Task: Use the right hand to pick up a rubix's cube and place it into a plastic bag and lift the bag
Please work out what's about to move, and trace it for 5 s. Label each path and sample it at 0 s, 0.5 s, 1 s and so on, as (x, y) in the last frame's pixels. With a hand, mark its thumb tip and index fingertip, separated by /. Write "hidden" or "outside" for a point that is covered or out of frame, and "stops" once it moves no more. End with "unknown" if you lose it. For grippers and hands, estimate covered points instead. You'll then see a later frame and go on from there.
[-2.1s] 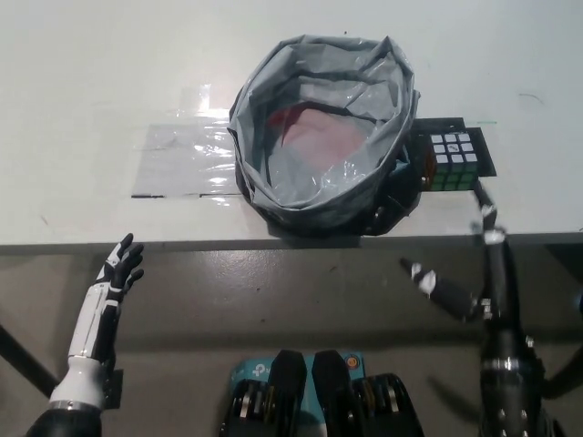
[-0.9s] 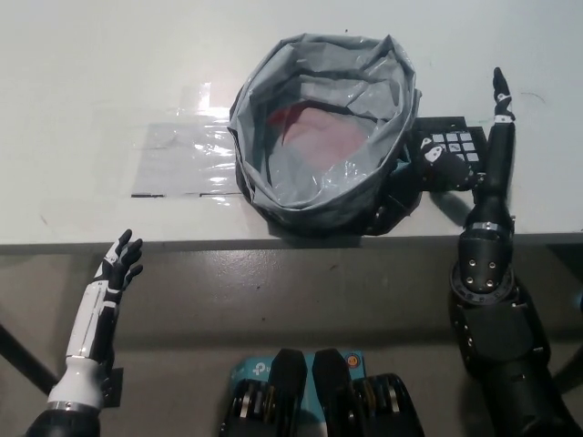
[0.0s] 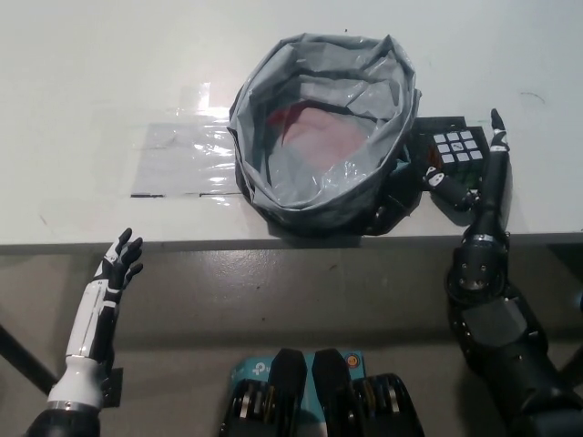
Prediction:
Rubik's cube: (456, 158) (455, 158) (470, 149) (486, 136) (497, 120) (518, 67) (491, 11) (381, 45) (358, 48) (306, 121) (306, 121)
left robot hand: (120, 259)/(129, 229) (119, 259)/(129, 227) (119, 255)/(129, 221) (116, 250)/(125, 215) (113, 250)/(122, 215) (115, 253)/(123, 219) (114, 256)/(123, 224) (115, 257)/(124, 225) (114, 256)/(124, 222) (121, 252)/(132, 218) (121, 250)/(132, 216)
right robot hand: (427, 167)/(495, 109) (423, 168)/(487, 108) (449, 150)/(499, 115) (481, 121)/(502, 115) (495, 102)/(520, 111) (531, 49)/(547, 68) (507, 8)/(527, 12) (385, 35)/(398, 15) (352, 50)/(379, 5) (317, 88)/(361, 0) (327, 85)/(374, 0)

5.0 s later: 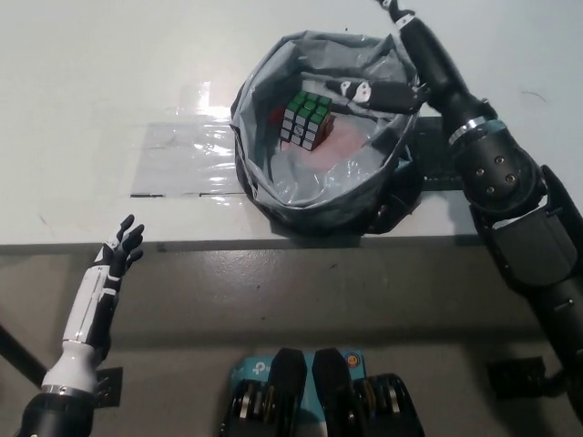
grey and black plastic bag: (325, 136) (325, 136) (325, 136) (325, 137) (320, 141) (317, 145) (318, 145) (319, 145) (319, 145) (324, 145) (341, 144)
right robot hand: (327, 85)/(374, 0) (360, 72)/(419, 0) (332, 106)/(381, 26) (344, 98)/(373, 45) (385, 82)/(381, 68) (408, 74)/(406, 53) (412, 53)/(426, 28) (387, 60)/(414, 13) (348, 94)/(384, 11) (377, 116)/(414, 38) (407, 129)/(445, 79)

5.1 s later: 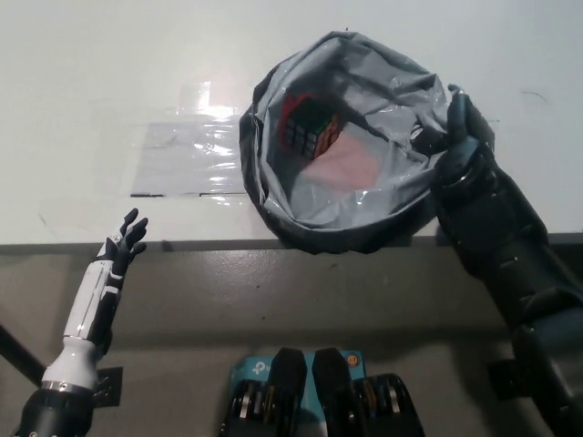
Rubik's cube: (311, 128) (331, 122) (353, 114) (344, 93) (314, 67) hidden hidden hidden (348, 115) hidden hidden
grey and black plastic bag: (344, 144) (359, 134) (373, 98) (368, 51) (345, 19) (341, 34) (323, 72) (291, 114) (334, 82) hidden hidden
left robot hand: (125, 248)/(136, 209) (126, 249)/(138, 210) (127, 249)/(139, 210) (128, 250)/(140, 211) (136, 252)/(141, 212) (148, 255)/(143, 213) (159, 258)/(147, 214) (171, 259)/(151, 214) (174, 260)/(154, 215) stops
right robot hand: (413, 132)/(451, 87) (426, 104)/(460, 81) (440, 28)/(474, 13) outside outside outside outside (296, 0)/(332, 0) outside outside outside

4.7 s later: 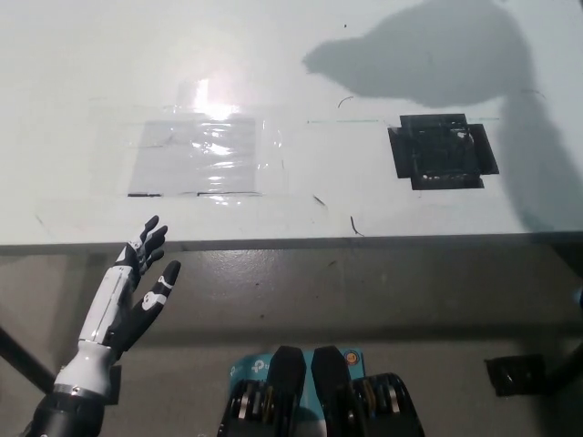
Rubik's cube: hidden hidden hidden hidden hidden hidden hidden (495, 121) (451, 120) (426, 125) (426, 127)
grey and black plastic bag: hidden hidden (307, 147) (309, 153) (304, 155) (345, 132) (424, 95) (457, 68) (423, 68) (400, 80) (392, 86)
right robot hand: outside outside (394, 87)/(399, 27) (394, 99)/(383, 31) (391, 29)/(396, 0) outside outside outside outside outside outside

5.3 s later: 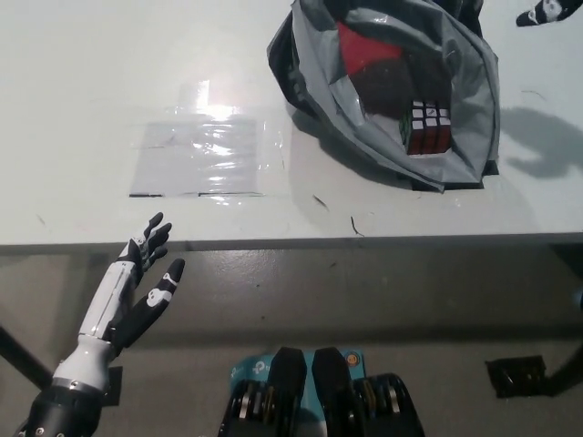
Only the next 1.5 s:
left robot hand: (181, 259)/(161, 213) (182, 260)/(162, 216) (168, 270)/(161, 233) (152, 320)/(164, 286)
right robot hand: (517, 21)/(524, 0) (485, 170)/(432, 60) (390, 337)/(381, 221) (392, 398)/(425, 297)

